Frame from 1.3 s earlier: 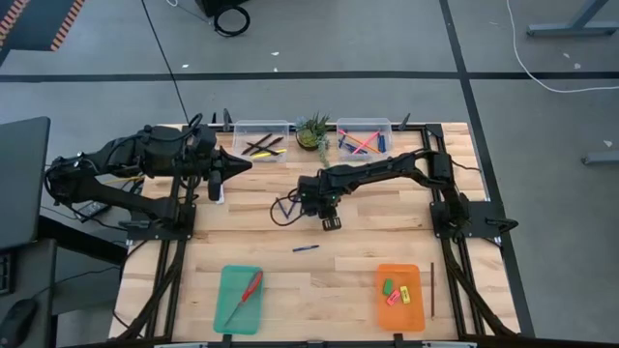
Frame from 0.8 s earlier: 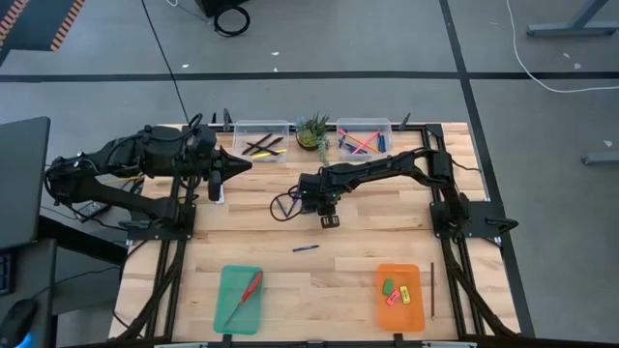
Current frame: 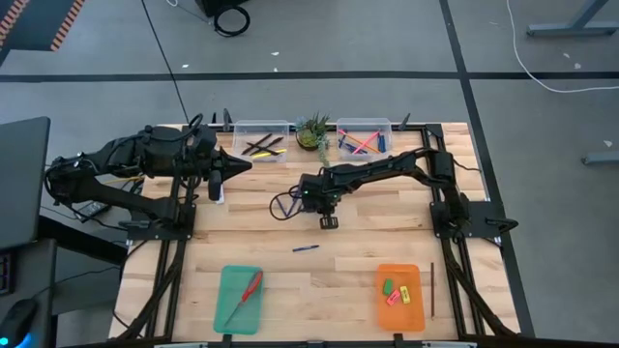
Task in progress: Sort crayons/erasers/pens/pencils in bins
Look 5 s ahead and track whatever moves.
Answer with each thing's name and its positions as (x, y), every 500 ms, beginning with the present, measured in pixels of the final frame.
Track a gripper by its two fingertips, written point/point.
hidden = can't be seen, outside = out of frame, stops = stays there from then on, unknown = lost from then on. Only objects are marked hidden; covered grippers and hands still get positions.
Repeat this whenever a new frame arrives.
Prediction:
robot's left gripper: (252, 165)/(252, 165) (252, 167)/(252, 167) (251, 173)/(251, 174) (252, 173)/(252, 174) (252, 173)/(252, 173) (251, 174)/(251, 174) (251, 174)/(251, 174) (251, 173)/(251, 174) (246, 171)/(246, 172) (249, 167)/(249, 168) (253, 152)/(254, 154)
robot's right gripper: (321, 212)/(321, 211) (320, 198)/(320, 198) (321, 212)/(321, 208) (325, 213)/(325, 208) (320, 214)/(320, 210) (323, 219)/(323, 216) (320, 218)/(320, 216) (320, 202)/(320, 200) (349, 148)/(350, 147) (367, 137)/(368, 134) (341, 149)/(343, 143)

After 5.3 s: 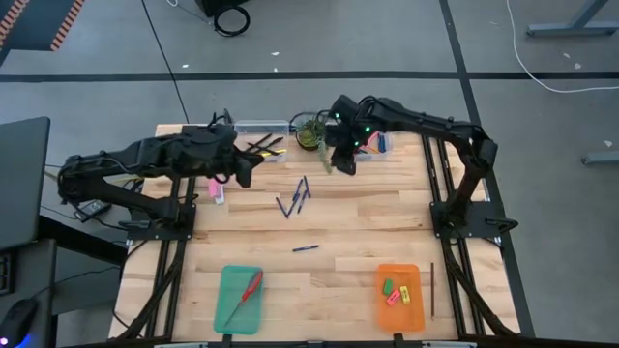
robot's left gripper: (262, 156)/(264, 158) (257, 157)/(258, 158) (247, 157)/(248, 158) (242, 157)/(243, 158) stops
robot's right gripper: (331, 167)/(331, 161) (307, 187)/(311, 184) (305, 185)/(310, 183) (303, 186)/(309, 185) (305, 182)/(310, 180) (300, 187)/(304, 184) (297, 202)/(296, 197) (303, 211)/(299, 206) (304, 205)/(301, 201) (302, 207)/(299, 203) (306, 208)/(304, 205)

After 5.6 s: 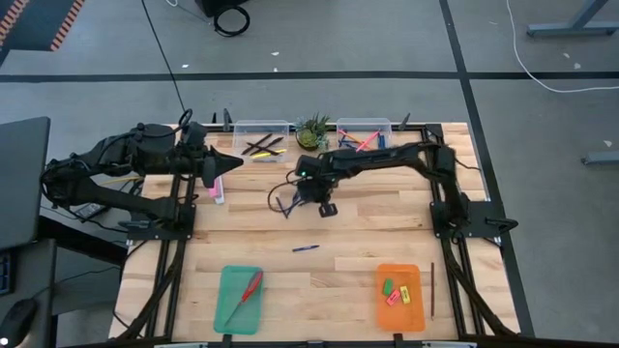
robot's right gripper: (311, 202)/(311, 201) (327, 165)/(327, 164) (329, 177)/(332, 174) (330, 180)/(334, 177) (333, 183)/(337, 180) (338, 181)/(338, 181) (338, 183)/(338, 183) (332, 176)/(333, 174) (323, 167)/(326, 164) (321, 169)/(324, 165) (339, 187)/(343, 181)

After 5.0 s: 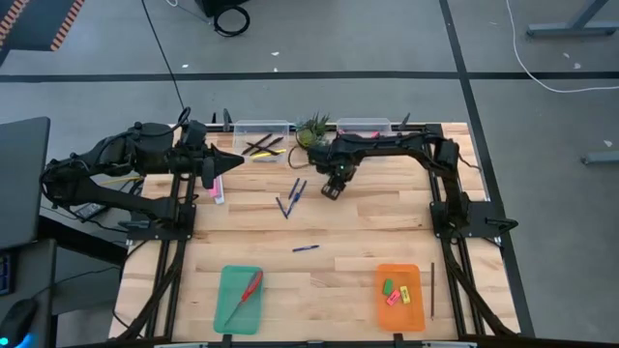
robot's right gripper: (339, 187)/(343, 181) (335, 182)/(341, 176) (335, 185)/(338, 181) (341, 188)/(342, 187) (348, 190)/(349, 188) (358, 153)/(359, 152) (367, 141)/(370, 139) (358, 149)/(364, 145) (334, 194)/(336, 187) (301, 230)/(301, 220) (306, 250)/(307, 241)

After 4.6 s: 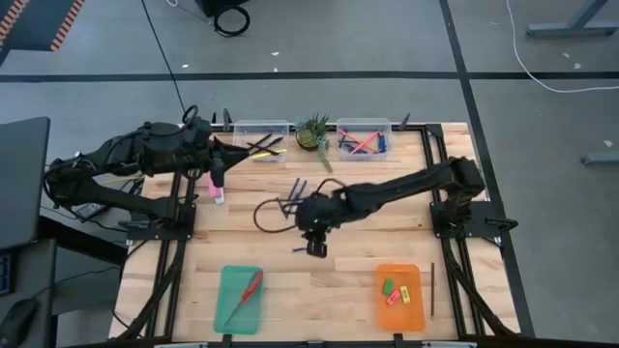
blue pen: (306, 248) (306, 248) (306, 248) (306, 248) (306, 248) hidden hidden hidden (369, 142) stops
robot's left gripper: (247, 150)/(249, 153) (246, 153)/(248, 157) (245, 154)/(248, 158) (244, 156)/(247, 160) (244, 156)/(246, 161) (244, 156)/(246, 161) (244, 156)/(246, 161) (243, 154)/(246, 158) (241, 147)/(245, 151) (253, 152)/(258, 155) (257, 155)/(262, 157)
robot's right gripper: (302, 236)/(303, 227) (308, 252)/(308, 243) (311, 251)/(310, 243) (312, 253)/(312, 245) (318, 248)/(318, 246) (320, 238)/(321, 236) (341, 168)/(342, 166) (365, 138)/(366, 136) (366, 135)/(371, 131) (343, 154)/(346, 149) (300, 176)/(299, 168)

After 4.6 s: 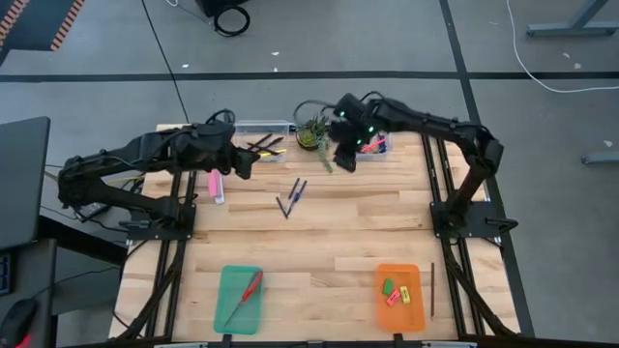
blue pen: (301, 190) (301, 190) (301, 190) (301, 190) (301, 191) (304, 194) (314, 203) (315, 206) (315, 207) hidden hidden
robot's left gripper: (255, 153)/(260, 156) (257, 157)/(262, 159) (251, 157)/(255, 158) (252, 164)/(255, 165) (252, 164)/(255, 165) (252, 168)/(256, 170) (253, 173)/(256, 175) stops
robot's right gripper: (334, 161)/(335, 155) (297, 179)/(296, 172) (299, 199)/(296, 192) (299, 196)/(297, 189) (299, 196)/(297, 189) (309, 201)/(307, 194) (328, 203)/(328, 197) (327, 209)/(326, 204) (326, 214)/(325, 208) (323, 215)/(322, 210) (321, 212)/(321, 210)

